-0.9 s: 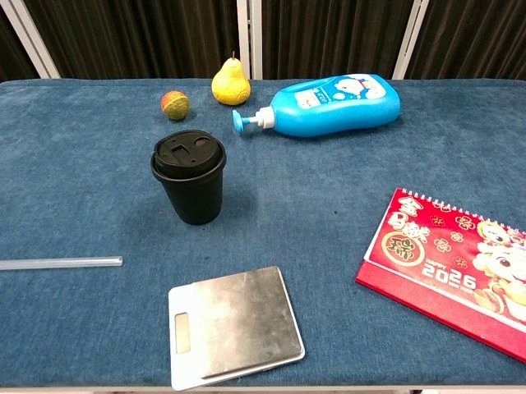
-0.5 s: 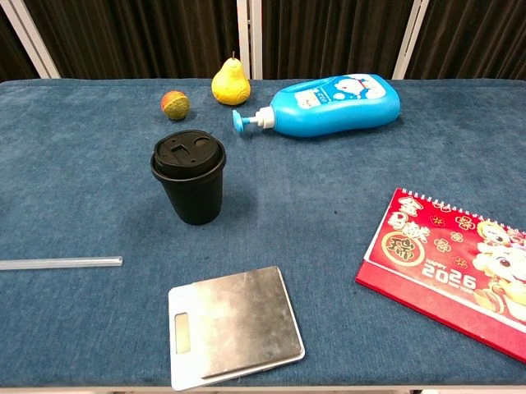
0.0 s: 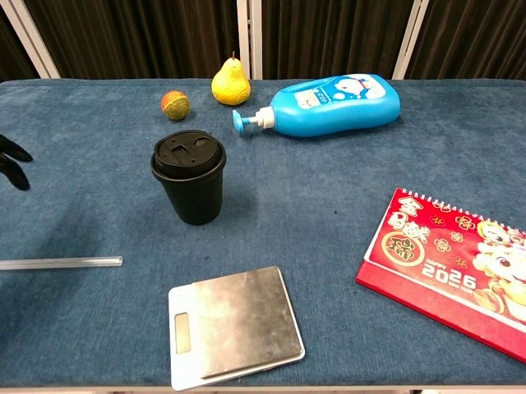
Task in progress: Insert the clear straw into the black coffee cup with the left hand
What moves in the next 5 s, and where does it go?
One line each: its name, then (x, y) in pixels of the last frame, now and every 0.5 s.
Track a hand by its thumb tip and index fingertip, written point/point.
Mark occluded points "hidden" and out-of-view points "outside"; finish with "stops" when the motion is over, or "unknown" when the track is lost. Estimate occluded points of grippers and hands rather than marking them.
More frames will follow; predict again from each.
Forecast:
clear straw: (51, 263) (51, 263) (51, 263) (53, 264) (48, 213) (72, 39) (195, 39) (218, 56) (213, 69) (211, 104) (207, 135)
left robot hand: (0, 246)/(26, 188) (62, 277)/(81, 235) (67, 280)/(73, 256) (67, 268)/(67, 257) (57, 213)/(55, 203) (72, 0)/(76, 0) (198, 0)/(198, 0) (226, 18)/(222, 7) (221, 33)/(216, 18) (213, 55)/(209, 25) (154, 81)/(151, 19)

